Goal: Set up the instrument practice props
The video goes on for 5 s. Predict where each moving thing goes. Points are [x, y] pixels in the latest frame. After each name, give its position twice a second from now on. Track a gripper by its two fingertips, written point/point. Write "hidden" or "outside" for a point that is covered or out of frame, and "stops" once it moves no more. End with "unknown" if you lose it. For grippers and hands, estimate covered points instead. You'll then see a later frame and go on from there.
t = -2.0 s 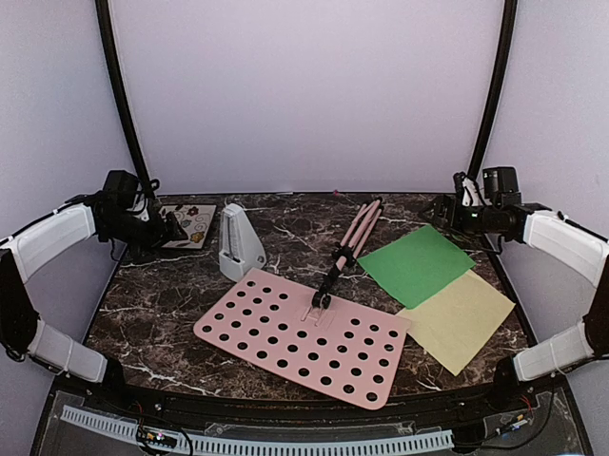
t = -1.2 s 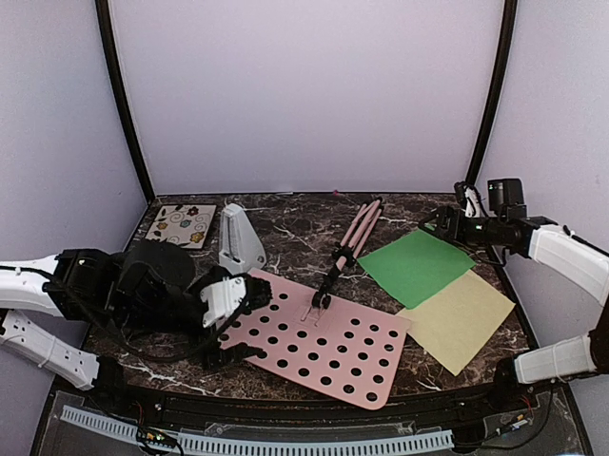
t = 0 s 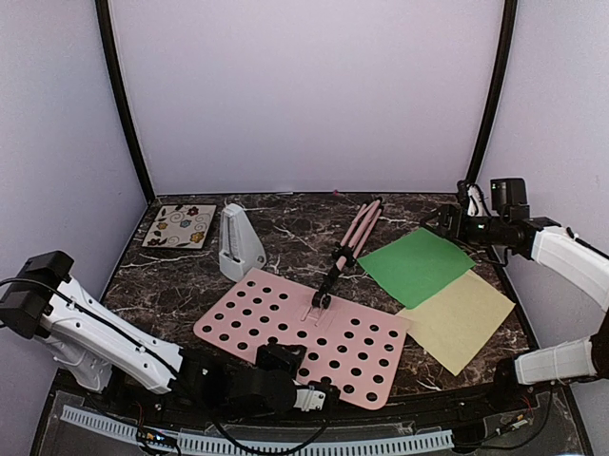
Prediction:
pink music stand: [308, 319] [308, 307] [338, 264] [354, 213] [326, 265] [319, 281] [319, 284] [319, 286] [316, 270] [315, 245] [326, 130]
green sheet music: [416, 265] [416, 265] [416, 265] [416, 265] [418, 267] [424, 270] [426, 272] [426, 273] [427, 277] [434, 292] [436, 304]
robot's left gripper: [304, 348]/[300, 366] [303, 333]/[303, 334] [327, 269]/[327, 270] [328, 214]/[328, 215] [293, 259]/[293, 261] [284, 279]/[283, 281] [283, 283]/[283, 284] [284, 284]/[284, 286] [284, 262]/[281, 276] [223, 152]/[253, 229] [136, 118]/[194, 160]
robot's right gripper: [422, 222]/[444, 234] [427, 218]/[452, 224] [437, 228]/[465, 215] [443, 225]/[472, 203] [422, 226]/[447, 190] [385, 268]/[393, 227] [369, 261]/[372, 234] [358, 261]/[360, 239] [353, 246]/[353, 241] [352, 237]/[353, 230] [346, 166]/[350, 161]

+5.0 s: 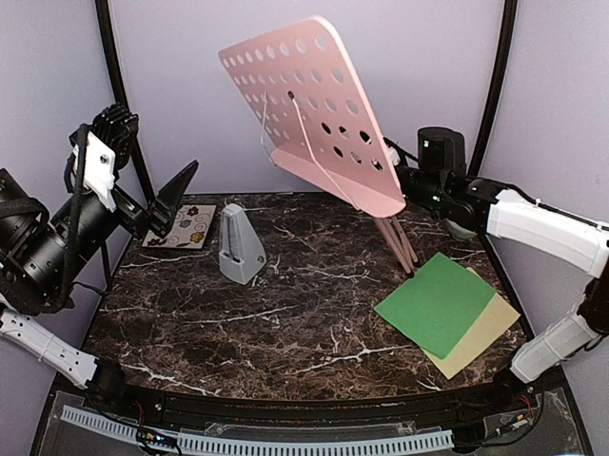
pink music stand: [325, 133] [342, 84] [346, 78] [347, 81] [350, 84] [356, 84] [355, 95] [354, 100] [329, 101] [322, 104] [335, 111]
robot's left gripper: [138, 116]/[196, 161] [171, 141]/[219, 159] [258, 205]/[286, 219] [285, 192]/[305, 201] [300, 185]/[317, 193] [315, 185]/[320, 189] [303, 200]/[306, 204] [307, 196]/[311, 204] [291, 183]/[307, 207] [264, 199]/[282, 221] [255, 208]/[274, 228]
robot's right gripper: [347, 172]/[351, 167] [332, 118]/[337, 116] [327, 109]/[331, 109] [326, 118]/[330, 118] [328, 120]/[332, 121] [333, 117]/[337, 117] [340, 111]/[344, 112] [343, 96]/[347, 96] [319, 119]/[322, 118] [316, 122]/[318, 120] [326, 136]/[328, 132]

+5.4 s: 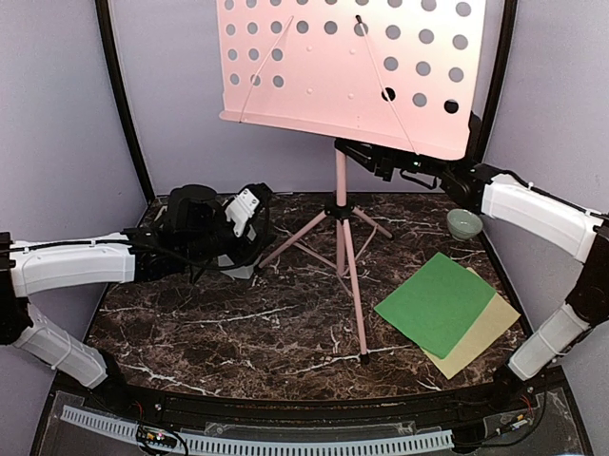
pink music stand: [346, 116] [356, 118] [358, 118] [358, 118] [356, 116] [350, 113] [340, 110] [328, 108] [316, 105] [309, 104] [309, 104]
white metronome: [238, 242] [238, 242] [238, 242] [238, 242] [238, 242] [236, 241] [232, 238] [226, 236] [221, 233] stops
robot's left gripper: [257, 218]/[275, 237] [264, 226]/[281, 245] [288, 225]/[303, 245] [302, 228]/[311, 240] [306, 229]/[309, 235] [302, 225]/[306, 230] [292, 219]/[295, 224] [274, 214]/[277, 218] [274, 215]/[278, 220] [263, 203]/[280, 224] [293, 249]/[307, 279]
robot's right gripper: [337, 142]/[339, 138] [354, 145]/[362, 128] [371, 182]/[384, 166] [356, 231]/[369, 224] [342, 250]/[354, 246] [338, 244]/[341, 243] [329, 236]/[332, 235] [310, 229]/[313, 228] [308, 234]/[314, 232] [331, 219]/[351, 217] [413, 266]/[432, 277]

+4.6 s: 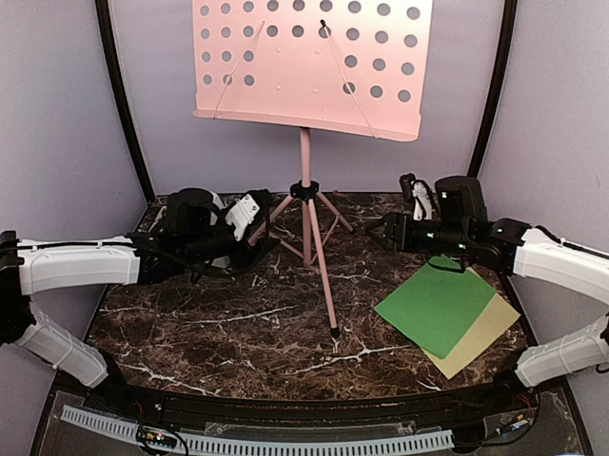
green sheet music: [436, 304] [436, 304] [423, 301] [409, 306] [396, 311] stops
yellow paper sheet: [458, 321] [458, 321] [445, 318] [432, 322] [422, 325] stops
robot's left gripper: [262, 219]/[279, 241] [319, 272]/[329, 303] [363, 317]/[367, 344] [378, 346]/[377, 363] [378, 342]/[378, 351] [387, 345]/[387, 352] [392, 362]/[390, 373] [403, 357]/[403, 367] [409, 361]/[407, 380] [405, 360]/[405, 374] [402, 365]/[402, 368]
robot's right gripper: [366, 230]/[385, 233] [419, 272]/[438, 286] [397, 291]/[413, 302] [374, 299]/[389, 310] [373, 303]/[387, 313] [372, 308]/[385, 316] stops

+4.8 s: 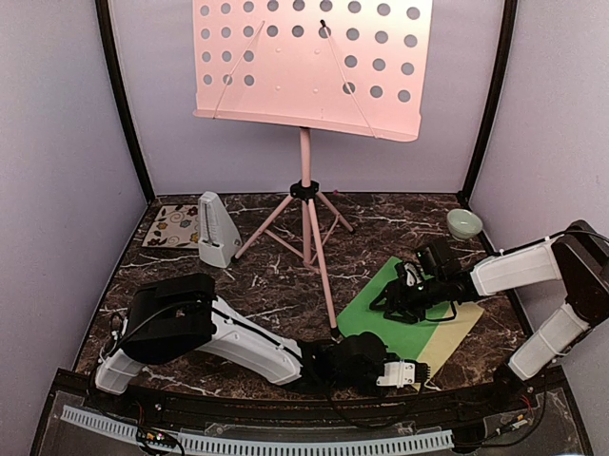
green sheet music: [394, 313] [397, 314] [403, 284] [376, 271] [360, 288] [361, 288] [361, 280] [357, 245] [348, 177] [321, 111] [305, 64]
robot's left gripper: [403, 362]/[403, 374] [406, 359]/[406, 360] [408, 266]/[408, 266] [370, 241]/[370, 241] [351, 250]/[351, 250] [352, 243]/[352, 243] [349, 234]/[350, 237] [237, 159]/[265, 181] [232, 192]/[261, 201] [230, 157]/[264, 168] [189, 64]/[223, 61]
robot's right gripper: [372, 308]/[385, 316] [378, 294]/[397, 304] [425, 183]/[445, 186] [432, 209]/[439, 194] [411, 251]/[410, 222] [376, 284]/[381, 259] [375, 257]/[375, 257] [392, 225]/[392, 225] [402, 155]/[402, 155] [391, 53]/[391, 53] [359, 16]/[359, 16]

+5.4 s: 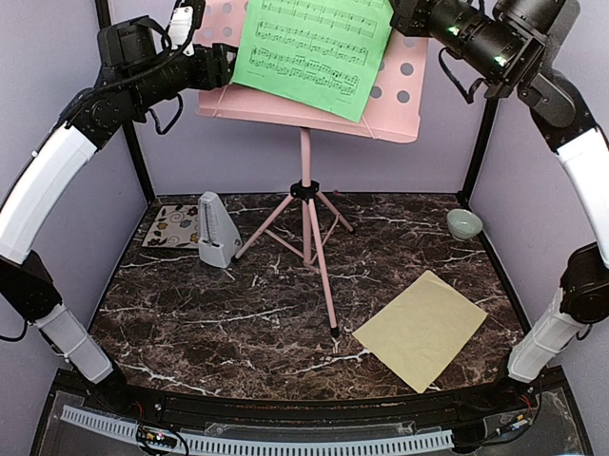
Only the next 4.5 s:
green sheet music: [316, 32] [327, 33] [350, 26] [347, 35] [344, 45] [336, 39] [329, 32] [343, 30] [344, 32] [317, 35]
robot's left gripper: [217, 53]/[244, 54] [223, 49]/[248, 53] [225, 45]/[244, 50] [242, 56]/[256, 61] [239, 64]/[239, 65] [252, 61]/[253, 62] [251, 57]/[252, 57] [250, 55]/[251, 55] [254, 54]/[254, 54] [256, 55]/[257, 55]

